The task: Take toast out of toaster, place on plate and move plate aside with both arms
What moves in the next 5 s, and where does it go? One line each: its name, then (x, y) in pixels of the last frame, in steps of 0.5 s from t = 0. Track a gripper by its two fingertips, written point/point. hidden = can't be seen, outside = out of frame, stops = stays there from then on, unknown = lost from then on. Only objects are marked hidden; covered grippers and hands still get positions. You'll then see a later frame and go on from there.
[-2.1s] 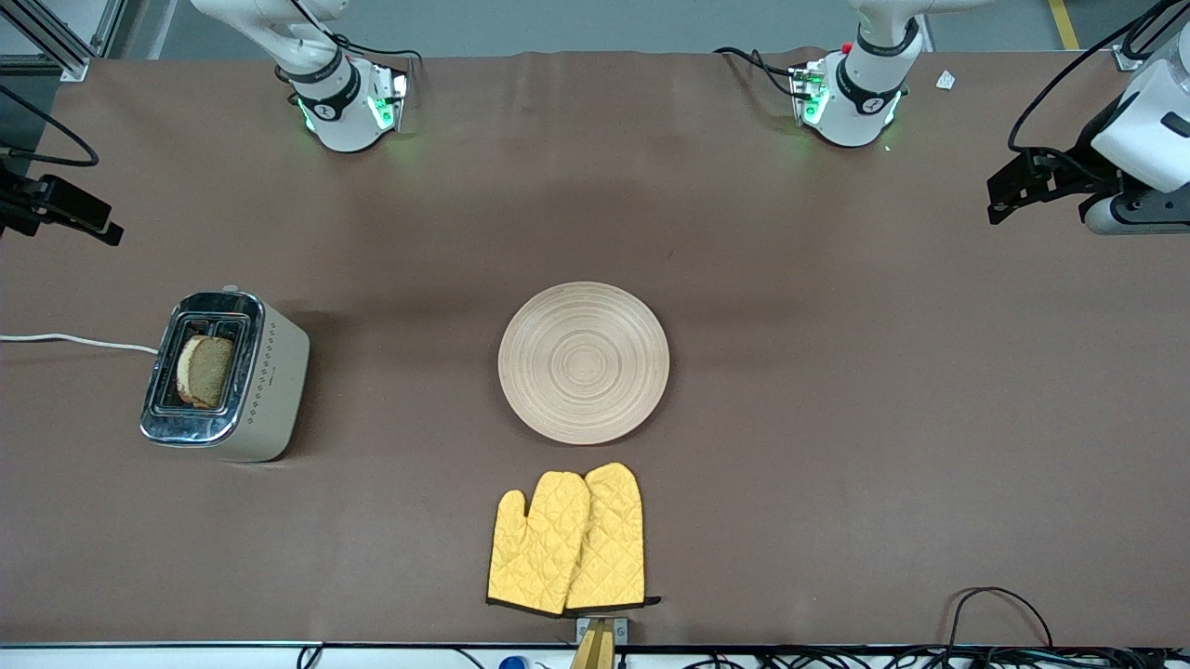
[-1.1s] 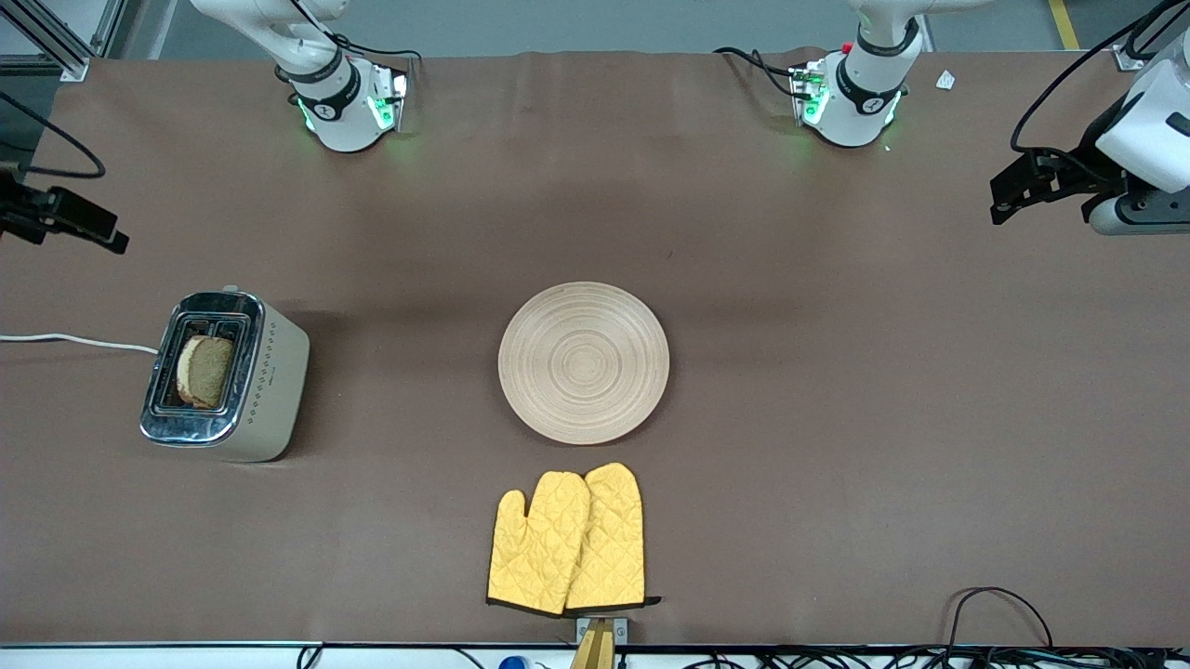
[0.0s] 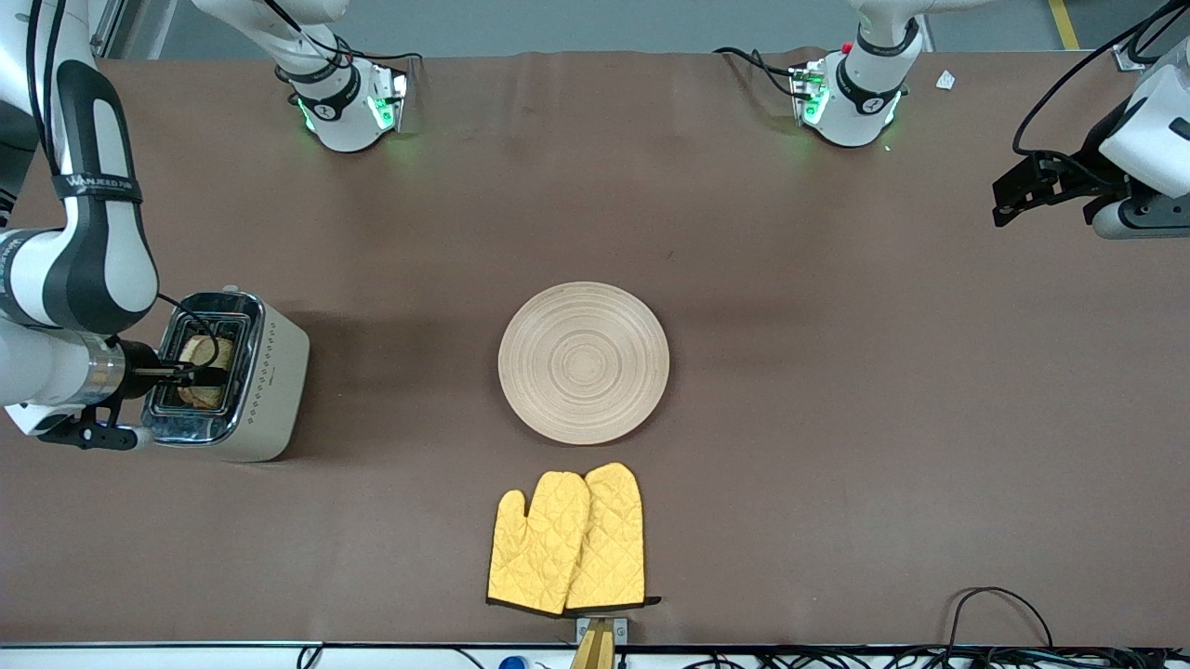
slice of toast: (206, 372) (211, 371) (281, 354) (350, 337) (486, 354) (593, 368) (585, 368) stops
robot's left gripper: (999, 220)/(1082, 218) (999, 220)/(1082, 218) (1005, 220)/(1088, 218) (1005, 220)/(1088, 217) (1004, 219)/(1087, 217) (1004, 219)/(1087, 217) (1004, 219)/(1087, 216) (1000, 220)/(1083, 218) (944, 262)/(1014, 265) (843, 341)/(892, 351) (725, 377)/(761, 388)
robot's right gripper: (172, 371)/(220, 376) (190, 374)/(197, 374) (219, 357)/(224, 356) (330, 323)/(335, 323) (490, 350)/(493, 351) (578, 364)/(581, 365) (548, 368)/(570, 373) (374, 393)/(420, 403) (168, 354)/(229, 352) (72, 275)/(146, 275) (43, 257)/(120, 256)

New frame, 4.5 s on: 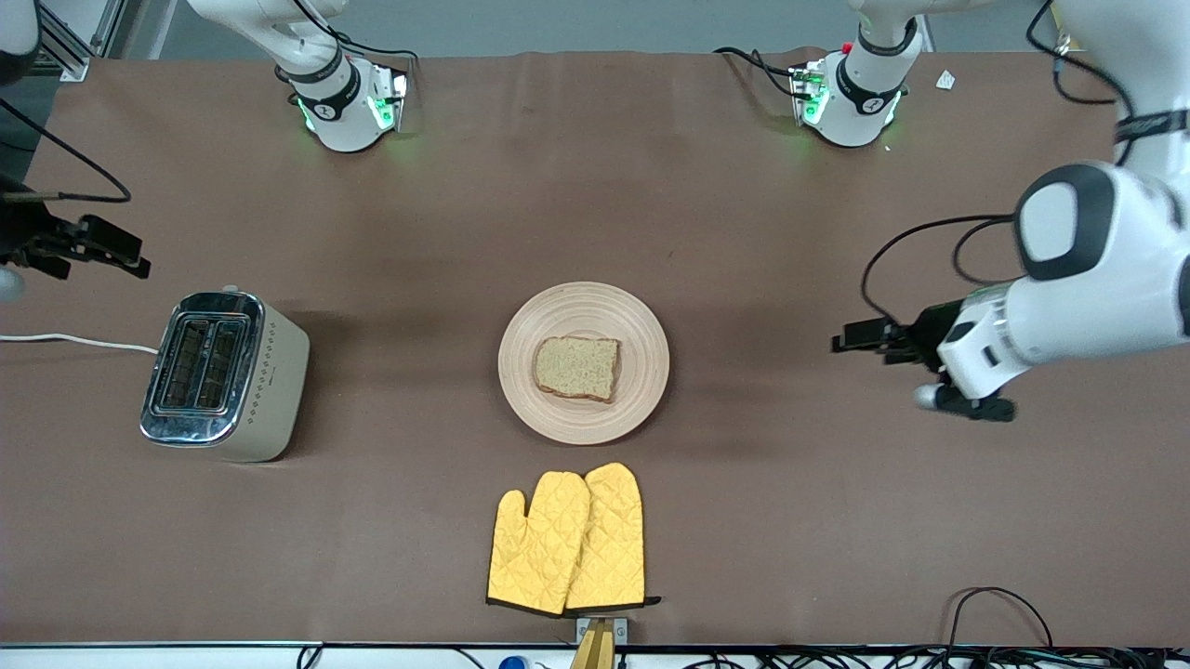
slice of toast: (576, 368) (576, 368) (576, 368) (576, 368) (578, 371) (621, 386) (664, 402) (737, 411) (834, 414) (856, 413) (859, 413)
round wooden plate: (584, 362) (584, 362) (584, 362) (583, 362) (585, 365) (630, 380) (674, 395) (748, 405) (845, 410) (866, 409) (868, 409)
robot's left gripper: (838, 343)/(887, 354) (721, 377)/(757, 388) (670, 378)/(693, 384) (647, 372)/(662, 375) (642, 371)/(650, 373) (652, 381)/(655, 382) (724, 406)/(726, 407) (852, 413)/(853, 415) (928, 410)/(930, 411) (944, 402)/(946, 404) (971, 413)/(986, 426)
robot's right gripper: (70, 273)/(144, 272) (42, 257)/(119, 256) (18, 245)/(98, 245) (18, 244)/(98, 245) (20, 243)/(100, 245) (25, 239)/(103, 243) stops

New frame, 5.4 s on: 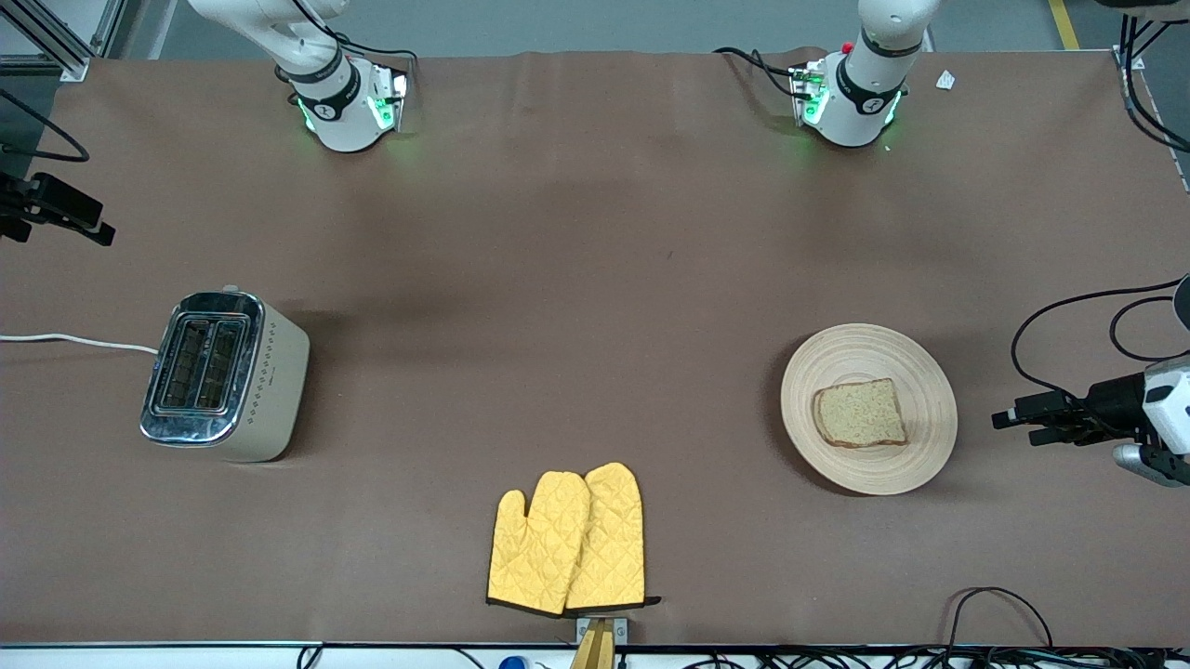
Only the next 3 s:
robot's left gripper: (996, 424)/(1029, 440) (982, 372)/(1038, 380) (982, 321)/(1053, 329) (1009, 265)/(1093, 265) (1005, 223)/(1090, 222) (1000, 211)/(1083, 211) (999, 212)/(1082, 212)

